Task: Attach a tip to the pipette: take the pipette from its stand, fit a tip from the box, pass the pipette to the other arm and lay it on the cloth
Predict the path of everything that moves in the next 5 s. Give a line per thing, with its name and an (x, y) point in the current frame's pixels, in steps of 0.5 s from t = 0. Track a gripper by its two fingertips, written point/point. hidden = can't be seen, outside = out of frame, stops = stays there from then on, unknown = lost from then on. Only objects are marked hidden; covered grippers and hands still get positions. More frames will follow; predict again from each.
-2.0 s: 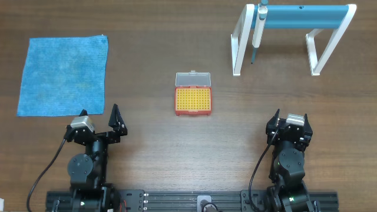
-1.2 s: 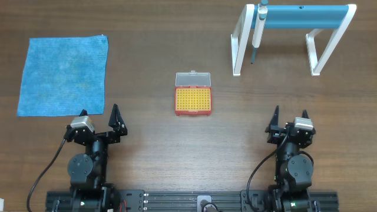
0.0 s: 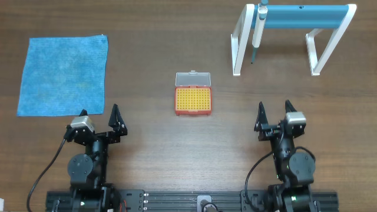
white and blue pipette: (259, 28) (259, 28) (259, 28) (259, 28) (259, 28) (260, 28) (262, 28) (264, 27) (266, 28) (265, 30) (233, 53)
robot's right gripper: (262, 102)/(286, 101) (256, 58)/(276, 57) (252, 45)/(271, 44) (253, 40)/(272, 39) (251, 40)/(270, 39) (256, 36)/(276, 36) (255, 35)/(274, 35) (263, 32)/(266, 32) (264, 30)/(267, 30) (266, 25)/(270, 25) (220, 53)/(223, 51)

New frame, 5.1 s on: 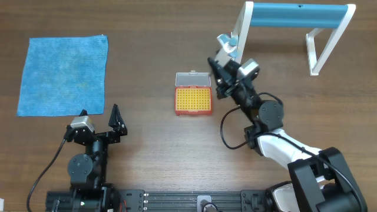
white and blue pipette: (222, 61) (200, 67) (192, 68) (191, 67) (191, 67) (190, 67) (190, 67) (189, 69) (190, 72) (192, 74) (194, 75)
yellow pipette tip: (189, 94) (189, 94) (189, 94) (189, 94) (189, 94) (189, 94) (189, 94) (189, 94) (192, 98) (201, 112) (207, 124)
robot's right gripper: (211, 57)/(214, 55) (193, 67)/(195, 65) (186, 70)/(188, 68) (186, 70)/(188, 68) (185, 70)/(187, 68) (184, 69)/(187, 67) (184, 70)/(187, 68) (183, 73)/(185, 71) (183, 73)/(186, 71) (184, 70)/(186, 68) (188, 85)/(190, 82)

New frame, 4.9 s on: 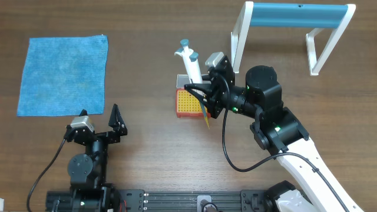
white and blue pipette: (194, 75) (194, 75) (194, 74) (194, 74) (194, 75) (192, 79) (185, 87) (187, 87) (186, 85) (184, 83) (183, 82)
yellow pipette tip: (207, 123) (204, 126) (201, 129) (200, 130) (199, 131) (196, 137) (194, 145) (195, 145) (195, 142) (193, 139) (192, 136)
robot's left gripper: (85, 107)/(114, 103) (86, 103)/(114, 100) (111, 102)/(112, 101) (117, 59)/(114, 54) (171, 46)/(169, 55) (189, 55)/(185, 72) (196, 57)/(193, 75) (190, 52)/(187, 68) (194, 55)/(191, 72) (194, 60)/(193, 62) (182, 54)/(183, 55)
robot's right gripper: (189, 85)/(191, 82) (187, 85)/(190, 83) (187, 85)/(189, 83) (187, 85)/(189, 83) (186, 86)/(188, 84) (183, 91)/(185, 89) (176, 101)/(178, 99) (180, 97)/(181, 96) (180, 98)/(181, 96) (181, 97)/(182, 96) (182, 98)/(194, 92)

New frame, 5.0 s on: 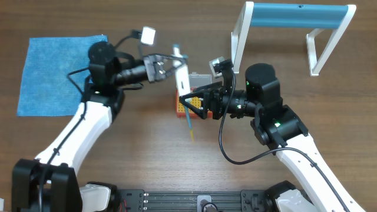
white and blue pipette: (183, 82) (125, 97) (100, 84) (75, 72) (55, 62) (57, 65) (57, 67) (55, 69) stops
yellow pipette tip: (192, 136) (148, 141) hidden hidden hidden hidden hidden hidden hidden hidden (54, 110)
robot's left gripper: (182, 54)/(183, 55) (117, 76)/(120, 73) (39, 16)/(44, 14) (60, 44)/(64, 44) (54, 43)/(59, 43) (57, 46)/(61, 45) (55, 47)/(64, 47) (51, 43)/(74, 43) (31, 9)/(64, 7) (52, 72)/(96, 81) (65, 145)/(102, 145)
robot's right gripper: (182, 98)/(194, 92) (183, 98)/(195, 92) (185, 92)/(198, 87) (180, 89)/(194, 90) (180, 85)/(194, 86) (186, 80)/(200, 80) (187, 79)/(201, 79) (187, 78)/(202, 78) (220, 83)/(244, 73) (265, 152)/(296, 138) (261, 153)/(289, 143)

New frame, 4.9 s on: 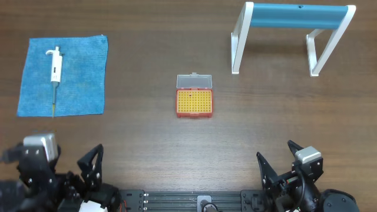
robot's left gripper: (62, 143)/(100, 144) (71, 145)/(107, 144) (69, 125)/(105, 121) (77, 97)/(112, 99) (87, 106)/(117, 104) stops
robot's right gripper: (261, 153)/(289, 143) (260, 157)/(288, 148) (260, 157)/(288, 149) (260, 157)/(288, 149) (260, 157)/(288, 149) (260, 157)/(288, 149) (273, 133)/(304, 130) (265, 106)/(293, 104) (261, 111)/(288, 108) (261, 111)/(288, 107) (250, 114)/(277, 107)

